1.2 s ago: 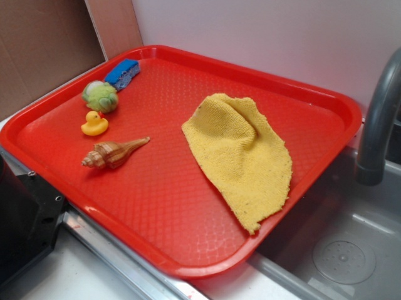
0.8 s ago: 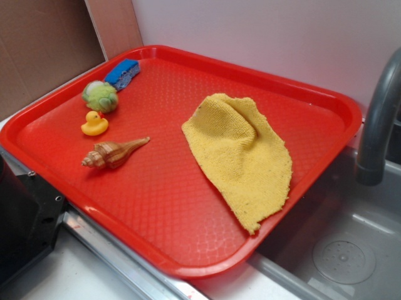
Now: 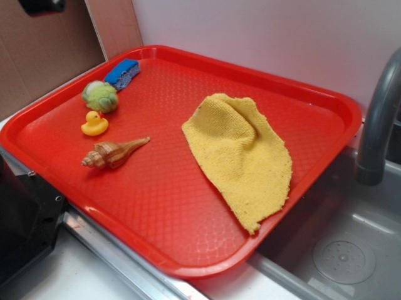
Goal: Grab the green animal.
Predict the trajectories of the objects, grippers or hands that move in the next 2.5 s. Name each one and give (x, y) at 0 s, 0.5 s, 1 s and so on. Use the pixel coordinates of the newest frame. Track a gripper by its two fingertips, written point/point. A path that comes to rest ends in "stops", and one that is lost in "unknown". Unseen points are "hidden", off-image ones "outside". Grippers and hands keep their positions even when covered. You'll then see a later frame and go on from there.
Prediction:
green plush animal: (100, 97) (101, 97) (103, 96) (104, 95) (102, 96) (102, 80)
robot's right gripper: outside/(55, 17) (41, 65)/(92, 50) (60, 94)/(105, 79) (87, 109)/(126, 92) (98, 110)/(124, 99) (105, 80)/(130, 78)

